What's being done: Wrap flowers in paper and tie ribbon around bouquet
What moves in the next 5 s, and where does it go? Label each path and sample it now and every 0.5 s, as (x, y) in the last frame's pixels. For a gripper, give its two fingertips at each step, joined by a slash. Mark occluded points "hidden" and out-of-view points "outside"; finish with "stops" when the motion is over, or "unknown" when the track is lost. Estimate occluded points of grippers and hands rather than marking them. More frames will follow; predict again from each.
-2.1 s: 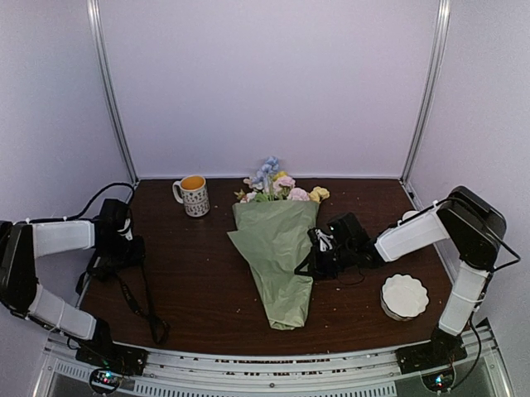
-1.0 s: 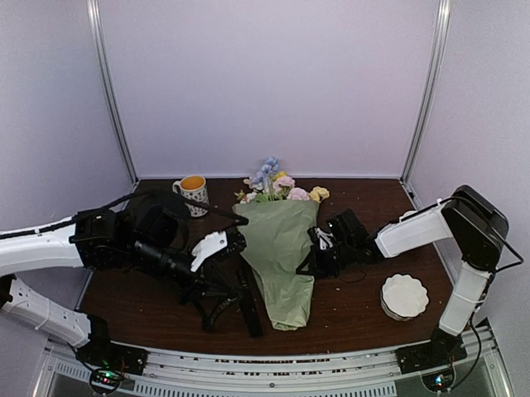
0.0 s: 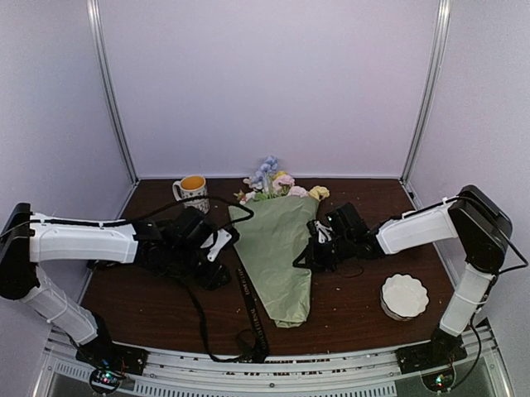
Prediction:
black printed ribbon: (212, 316) (212, 316) (212, 316) (212, 316) (212, 316) (213, 316) (214, 316) (215, 316) (229, 315) (241, 295) (245, 293)
robot's left gripper: (218, 271)/(230, 280) (228, 254)/(248, 253) (249, 251)/(257, 247) (255, 251)/(255, 251) (254, 251)/(254, 251) (254, 251)/(254, 251) (254, 251)/(254, 251) (255, 247)/(255, 247) (258, 239)/(258, 239) stops
robot's right gripper: (294, 264)/(295, 264) (291, 265)/(291, 265) (289, 265)/(290, 266) (296, 257)/(305, 260) (279, 329)/(286, 313) (267, 371)/(266, 354) (264, 365)/(263, 363) (303, 324)/(303, 323) (333, 308)/(333, 308) (332, 229)/(332, 229) (343, 231)/(343, 231)

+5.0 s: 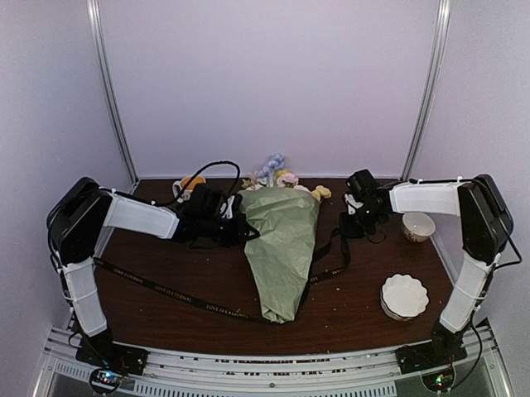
black printed ribbon: (245, 293) (244, 293) (244, 294) (243, 294) (243, 295) (243, 296) (244, 297) (245, 293) (242, 282) (237, 271) (237, 271)
robot's left gripper: (258, 235)/(258, 235) (258, 236)/(258, 236) (258, 236)/(258, 236) (258, 237)/(258, 237) (248, 246)/(258, 243) (263, 292)/(267, 310) (247, 315)/(247, 332) (250, 320)/(250, 320) (240, 285)/(240, 285) (227, 259)/(242, 275) (150, 246)/(177, 242)
robot's right gripper: (345, 234)/(345, 234) (329, 224)/(352, 223) (305, 254)/(318, 258) (290, 252)/(298, 256) (293, 255)/(293, 256) (294, 257)/(294, 257) (296, 256)/(296, 256) (296, 249)/(296, 249) (299, 250)/(299, 250) (302, 256)/(303, 256) (305, 260)/(306, 260)

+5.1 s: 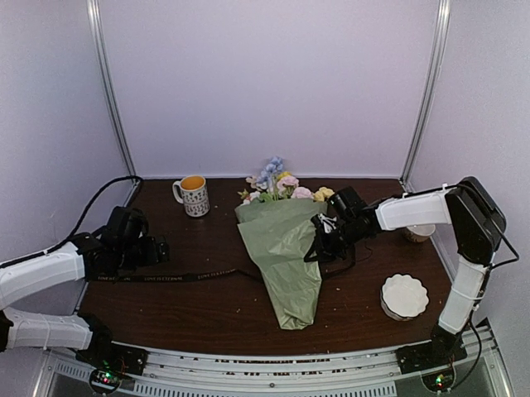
black printed ribbon: (237, 271) (237, 271) (237, 271) (238, 273) (248, 267) (258, 262) (273, 263) (276, 264) (278, 264) (292, 257) (284, 248)
robot's left gripper: (140, 253)/(168, 247) (105, 280)/(130, 264) (110, 290)/(125, 274) (118, 288)/(121, 283) (130, 280)/(130, 280) (201, 209)/(201, 209) (275, 232)/(275, 232) (262, 255)/(262, 255) stops
robot's right gripper: (305, 260)/(306, 260) (305, 262)/(306, 262) (305, 262)/(305, 262) (303, 262)/(304, 263) (303, 263)/(303, 263) (303, 265)/(303, 265) (301, 266)/(302, 266) (310, 255)/(316, 256) (340, 256)/(360, 256) (370, 239)/(370, 239) (340, 201)/(340, 201)

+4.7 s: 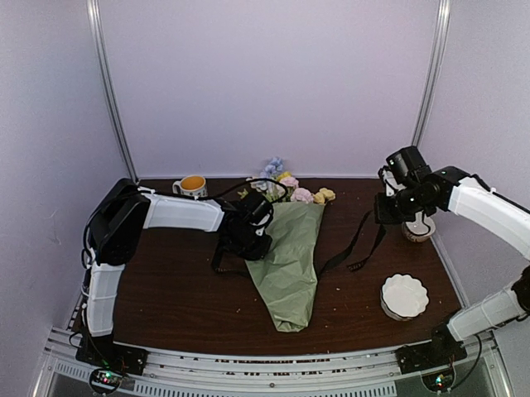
black printed ribbon: (298, 255) (276, 244) (268, 254) (265, 257) (264, 257) (264, 256) (266, 254) (267, 253) (268, 251) (270, 251) (275, 253)
robot's left gripper: (262, 256)/(262, 256) (262, 256)/(262, 256) (260, 255)/(260, 255) (247, 243)/(247, 243) (261, 234)/(261, 234) (263, 231)/(263, 231) (263, 221)/(263, 221) (264, 224)/(264, 224) (266, 226)/(266, 226) (259, 220)/(259, 220) (263, 237)/(276, 252)
robot's right gripper: (376, 217)/(376, 217) (308, 189)/(308, 189) (276, 233)/(276, 234) (276, 240)/(279, 241) (274, 221)/(284, 226) (280, 217)/(289, 220) (273, 225)/(282, 224) (267, 230)/(277, 227) (272, 220)/(273, 220) (290, 208)/(291, 208) (312, 210)/(313, 210)

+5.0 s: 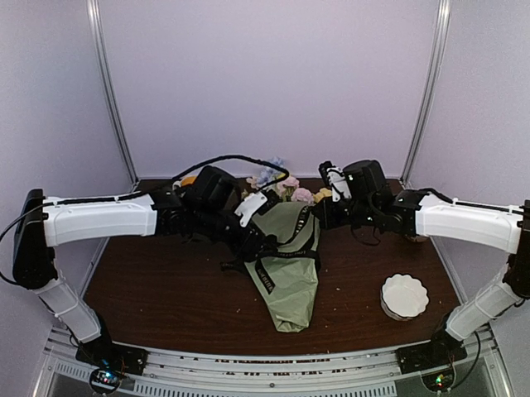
black printed ribbon: (275, 253) (274, 255) (272, 256) (270, 256) (268, 256) (267, 258) (266, 260) stops
robot's left gripper: (263, 236)/(275, 251) (257, 228)/(271, 235) (264, 243)/(275, 249) (269, 243)/(269, 243) (270, 213)/(270, 213) (267, 218)/(267, 218) (266, 219)/(266, 219) (266, 223)/(266, 223) stops
robot's right gripper: (313, 211)/(313, 210) (309, 217)/(309, 217) (303, 227)/(303, 227) (295, 221)/(296, 221) (287, 245)/(288, 244) (300, 261)/(301, 261) (300, 262)/(303, 262) (309, 247)/(319, 244) (302, 267)/(308, 267) (302, 275)/(306, 275) (293, 270)/(302, 270)

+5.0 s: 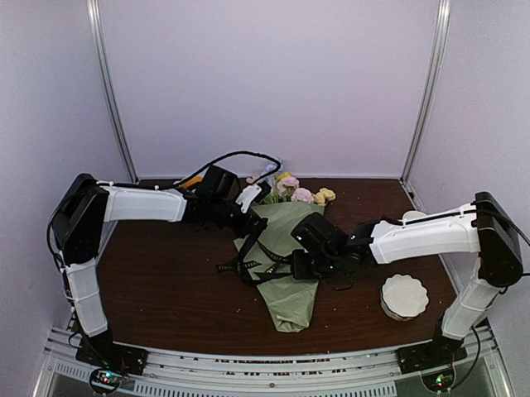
robot's left gripper: (265, 226)/(265, 226) (265, 227)/(265, 227) (265, 227)/(265, 227) (265, 227)/(265, 227) (264, 226)/(264, 226) (264, 226)/(264, 226) (263, 226)/(263, 226) (259, 223)/(259, 223) (249, 236)/(249, 236) stops
robot's right gripper: (292, 268)/(302, 268) (289, 268)/(301, 267) (293, 270)/(305, 269) (302, 271)/(302, 271) (276, 271)/(282, 267) (277, 289)/(286, 277) (287, 287)/(288, 286) (291, 248)/(292, 248) (325, 233)/(330, 233) (298, 271)/(316, 269) (294, 280)/(311, 276)

